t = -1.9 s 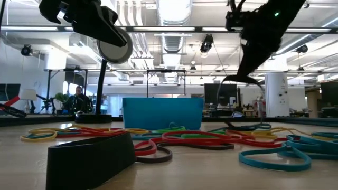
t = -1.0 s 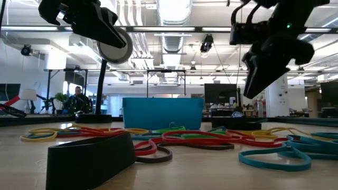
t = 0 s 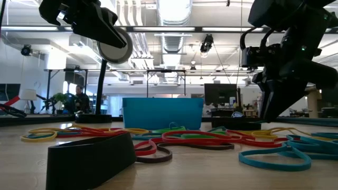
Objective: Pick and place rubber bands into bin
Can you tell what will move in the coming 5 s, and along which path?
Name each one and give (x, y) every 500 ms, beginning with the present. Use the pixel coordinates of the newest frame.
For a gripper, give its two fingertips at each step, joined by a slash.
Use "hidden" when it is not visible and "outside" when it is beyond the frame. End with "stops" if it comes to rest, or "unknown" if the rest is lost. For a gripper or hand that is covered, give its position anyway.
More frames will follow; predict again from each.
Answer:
wide black rubber band: (237, 123) (238, 123) (237, 124) (235, 123) (231, 121) (228, 126) stops
dark green rubber band: (239, 127) (238, 128) (238, 128) (237, 119) (225, 85) (194, 63) (178, 96) hidden hidden hidden hidden
robot's right gripper: (265, 122)/(262, 120) (265, 126)/(261, 124) (262, 129)/(260, 128) (259, 115)/(259, 115) (223, 52)/(223, 52) (194, 43)/(194, 43) (182, 83)/(182, 83) (188, 81)/(188, 82) (230, 97)/(226, 98) (239, 122)/(236, 119) (239, 124)/(235, 122)

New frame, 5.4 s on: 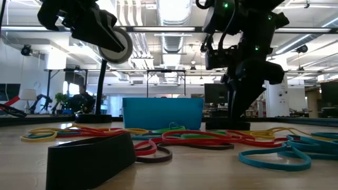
wide black rubber band: (228, 126) (228, 125) (220, 115) (200, 90) (181, 65) (171, 83) (168, 93) hidden hidden hidden hidden
yellow rubber band: (110, 130) (110, 130) (110, 130) (110, 130) (110, 130) (110, 130) (110, 130) (110, 130) (113, 122) (124, 99) (137, 83)
robot's left gripper: (123, 49)/(121, 50) (124, 55)/(121, 55) (124, 54)/(122, 55) (113, 66)/(110, 67) (85, 96)/(81, 96) (82, 106)/(77, 107) (80, 126)/(75, 128) (81, 125)/(80, 126) (90, 108)/(90, 108) (122, 53)/(122, 53) (142, 33)/(142, 33)
robot's right gripper: (233, 120)/(230, 119) (239, 127)/(237, 126) (235, 120)/(235, 120) (213, 66)/(213, 66) (178, 43)/(178, 43) (162, 63)/(162, 63) (160, 71)/(160, 71) (159, 68)/(160, 69) (166, 53)/(165, 55) (194, 53)/(192, 56) (240, 73)/(237, 75)

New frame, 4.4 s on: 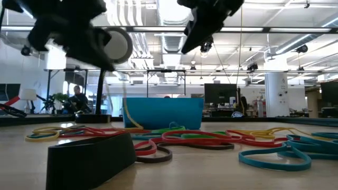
yellow rubber band: (121, 102) (135, 87) (147, 82) hidden hidden hidden hidden hidden hidden hidden hidden
yellow rubber band: (288, 133) (288, 133) (288, 133) (288, 133) (288, 133) (288, 133) (286, 131) (264, 107) (226, 83) (192, 62) (190, 44)
yellow rubber band: (255, 134) (255, 134) (255, 134) (255, 134) (255, 134) (255, 134) (255, 134) (258, 132) (228, 118) (195, 101) (190, 81)
robot's left gripper: (115, 66)/(115, 66) (139, 32)/(139, 32) (150, 52)/(150, 52) (156, 76)/(156, 76) (156, 64)/(157, 66) (141, 44)/(141, 44) (128, 32)/(127, 31) (114, 51)/(111, 49) (92, 72)/(87, 69) (76, 83)/(69, 79) (75, 86)/(68, 82)
robot's right gripper: (185, 50)/(184, 52) (230, 67)/(227, 69) (267, 96)/(263, 97) (269, 112)/(266, 112) (281, 126)/(274, 123) (279, 131)/(275, 129) (275, 128)/(275, 128) (250, 85)/(250, 85) (213, 32)/(213, 32) (190, 24)/(190, 24) (189, 3)/(189, 3)

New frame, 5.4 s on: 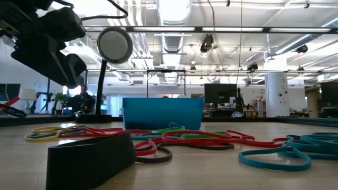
yellow rubber band: (211, 24) (232, 65) (260, 108) (259, 123) (259, 131) (259, 131) (259, 131) (259, 132) (259, 132) (257, 131) (251, 132)
yellow rubber band: (213, 64) (221, 106) (228, 131) (229, 132) (230, 132) (230, 132) (230, 132) (230, 132) (228, 126) (229, 99) (231, 63)
red rubber band: (255, 139) (255, 140) (255, 140) (255, 140) (255, 140) (255, 140) (255, 140) (255, 140) (254, 138) (253, 124) (244, 102)
light green rubber band: (204, 136) (204, 136) (204, 136) (204, 136) (204, 136) (204, 136) (204, 136) (204, 136) (205, 135) (216, 124) (228, 116)
robot's left gripper: (75, 86)/(68, 82) (81, 81)/(74, 77) (86, 76)/(80, 71) (90, 73)/(84, 69) (90, 74)/(84, 70) (91, 74)/(85, 71) stops
robot's right gripper: outside (219, 13)/(219, 13) (256, 90)/(256, 90) (252, 95)/(250, 95) (244, 98)/(236, 101) (242, 105)/(233, 108) (239, 113)/(232, 115) (240, 128)/(234, 129) (240, 137)/(238, 137) (234, 94)/(234, 94) (234, 50)/(234, 50)

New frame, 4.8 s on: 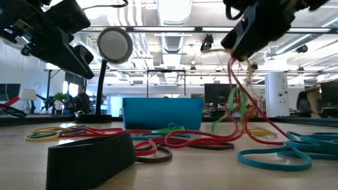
yellow rubber band: (232, 66) (229, 58) (238, 89) (247, 120) (251, 124) (254, 127) (237, 103) (206, 56) (181, 52) (176, 65) (177, 75)
red rubber band: (251, 106) (233, 98) (235, 114) (237, 131) (240, 131) (243, 132) (245, 125) (245, 131) stops
light green rubber band: (231, 109) (222, 127) (224, 129) (226, 130) (228, 132) stops
robot's left gripper: (92, 75)/(86, 72) (92, 76)/(86, 72) (92, 76)/(86, 73) (91, 78)/(85, 75) (88, 83)/(82, 80) (88, 83)/(83, 80) (88, 82)/(83, 80) (88, 84)/(82, 81) (90, 83)/(85, 80) (95, 78)/(90, 75) (103, 66)/(98, 63)
robot's right gripper: (234, 56)/(234, 57) (231, 51)/(231, 51) (236, 58)/(236, 58) (250, 120)/(250, 120) (254, 125)/(252, 125) (257, 127)/(257, 127) (243, 95)/(243, 95) (209, 39)/(209, 39) (185, 36)/(185, 36) (180, 50)/(180, 50) (183, 60)/(183, 60)

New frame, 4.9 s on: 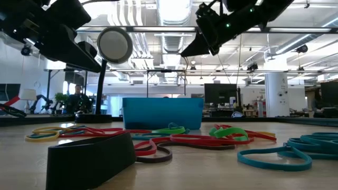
yellow rubber band: (177, 72) (178, 88) hidden hidden hidden hidden hidden hidden hidden hidden hidden
yellow rubber band: (50, 134) (50, 134) (50, 134) (50, 134) (50, 134) (50, 134) (58, 126) (70, 112) (91, 87) (81, 51) (62, 26)
teal rubber band: (57, 132) (57, 132) (57, 132) (57, 132) (57, 132) (57, 133) (63, 129) (71, 122) (90, 124) (55, 89) (11, 52)
red rubber band: (95, 131) (95, 131) (95, 131) (95, 131) (95, 131) (94, 131) (95, 126) (98, 118) (89, 127) (48, 111) (12, 90)
robot's left gripper: (101, 68)/(96, 65) (108, 58)/(103, 55) (102, 68)/(96, 65) (87, 110)/(81, 111) (94, 110)/(89, 112) (82, 128)/(76, 130) (77, 129)/(76, 129) (94, 93)/(94, 93) (109, 37)/(109, 37) outside (118, 17)/(118, 17)
robot's right gripper: (182, 56)/(182, 56) (183, 62)/(184, 63) (180, 70)/(180, 73) (192, 62)/(189, 67) (200, 54)/(195, 61) (201, 58)/(197, 64) (201, 59)/(197, 64) (201, 59)/(197, 65) (204, 65)/(200, 70) (204, 67)/(201, 72) (203, 69)/(200, 73)

